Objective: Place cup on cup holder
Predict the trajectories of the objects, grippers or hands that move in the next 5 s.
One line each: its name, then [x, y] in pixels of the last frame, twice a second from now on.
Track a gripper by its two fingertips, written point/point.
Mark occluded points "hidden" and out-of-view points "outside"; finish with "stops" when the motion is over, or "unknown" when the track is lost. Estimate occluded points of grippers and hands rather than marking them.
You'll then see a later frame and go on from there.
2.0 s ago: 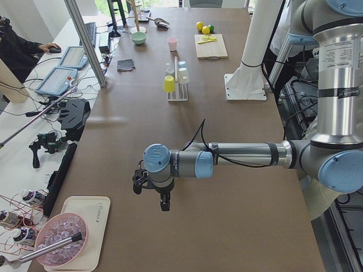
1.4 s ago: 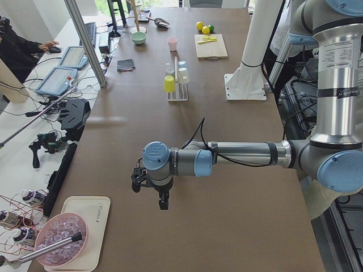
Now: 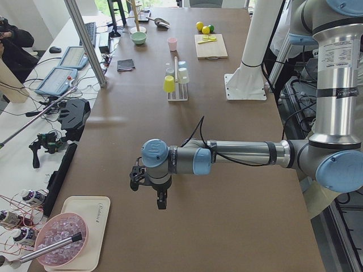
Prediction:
robot's left gripper: [164, 205]/[165, 184] [161, 202]/[163, 182] [156, 201]/[159, 181] [144, 195]/[148, 175] [136, 173]/[141, 156] [131, 164]/[138, 149] [135, 166]/[141, 151] [146, 163]/[152, 149] [156, 163]/[162, 150] [163, 164]/[169, 151] [166, 166]/[171, 153]
robot's right gripper: [178, 6]/[180, 1] [174, 9]/[175, 4] [171, 13]/[171, 7] [167, 14]/[164, 8] [163, 21]/[159, 15] [158, 31]/[153, 25] [158, 39]/[151, 33] [162, 43]/[154, 39] [168, 45]/[160, 42] [173, 46]/[164, 43] [174, 47]/[165, 45]

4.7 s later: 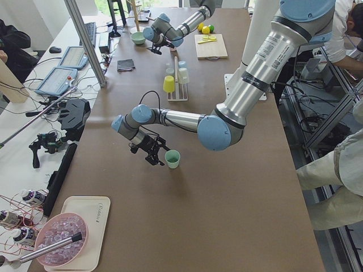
green cup: [172, 159] [172, 159] [172, 159] [172, 159] [172, 159] [173, 159] [173, 158] [172, 152] [168, 149] [160, 151] [152, 158]
robot's left gripper: [164, 165]/[170, 151] [167, 166]/[172, 153] [168, 168]/[173, 155] [169, 168]/[175, 155] [170, 169]/[176, 156] [170, 168]/[176, 156] [172, 166]/[176, 156] [172, 161]/[177, 151] [166, 157]/[171, 147] [157, 161]/[162, 151] [146, 166]/[153, 157]

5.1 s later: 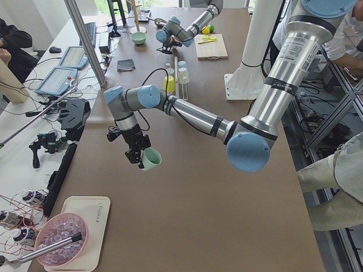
green cup: [150, 159] [144, 146] [139, 133] [133, 120] [135, 104] [142, 90] [156, 80] [169, 71] [178, 65] [180, 64] [182, 64]
pink cup: [174, 43] [171, 38] [168, 33] [165, 27] [163, 24] [160, 22] [155, 20] [151, 19] [148, 18] [145, 17] [143, 17]
robot's left gripper: [144, 168]/[150, 159] [140, 169]/[145, 161] [130, 155]/[135, 147] [124, 125]/[130, 118] [123, 104]/[129, 99] [133, 87]/[140, 83] [152, 69]/[158, 64] [167, 67]/[173, 62] [175, 66]/[181, 61] [178, 64]/[185, 60] [178, 64]/[184, 59]
robot's right gripper: [180, 45]/[171, 44] [179, 45]/[172, 44] [176, 40]/[169, 38] [171, 30]/[165, 28] [168, 25]/[161, 24] [166, 26]/[158, 26] [162, 28]/[154, 28] [157, 25]/[149, 24] [150, 22]/[141, 20] [143, 20]/[136, 16] [140, 20]/[134, 15]

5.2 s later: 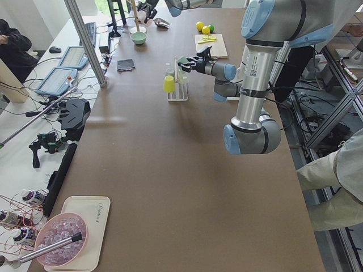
green cup: [183, 64] [183, 65] [183, 67] [182, 68] [182, 68] [182, 69] [182, 70] [182, 70] [183, 71] [184, 72] [185, 81]
pink cup: [142, 16] [150, 20] [158, 24] [163, 32] [164, 45] [164, 52] [164, 57] [164, 58] stops
robot's left gripper: [178, 64]/[184, 59] [178, 65]/[184, 61] [178, 66]/[184, 62] [177, 67]/[183, 63] [177, 67]/[183, 63] [177, 67]/[183, 63] [177, 69]/[183, 65] [177, 70]/[183, 66] [179, 70]/[184, 66] [180, 71]/[185, 67] [179, 71]/[188, 66]
robot's right gripper: [143, 23]/[136, 19] [154, 27]/[146, 26] [160, 26]/[150, 26] [167, 29]/[157, 30] [167, 45]/[157, 44] [166, 54]/[156, 52] [167, 58]/[157, 56] [167, 60]/[157, 58] stops

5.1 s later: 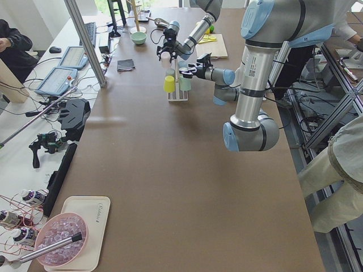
pink cup: [166, 60] [167, 64] [168, 67] stops
robot's left gripper: [179, 71]/[188, 65] [178, 67]/[187, 61] [169, 53]/[178, 46] [150, 54]/[160, 48] [127, 77]/[137, 74] [120, 111]/[131, 107] [132, 143]/[142, 132] [154, 166]/[157, 150] [165, 188]/[166, 171] [168, 199]/[167, 180] [165, 202]/[163, 182]
robot's right gripper: [169, 62]/[159, 60] [170, 61]/[158, 59] [171, 61]/[157, 59] [164, 58]/[152, 56] [156, 51]/[144, 50] [148, 43]/[139, 41] [143, 32]/[140, 29] [158, 26]/[157, 21] [179, 18]/[178, 13] [188, 9]/[187, 4] [191, 3]/outside

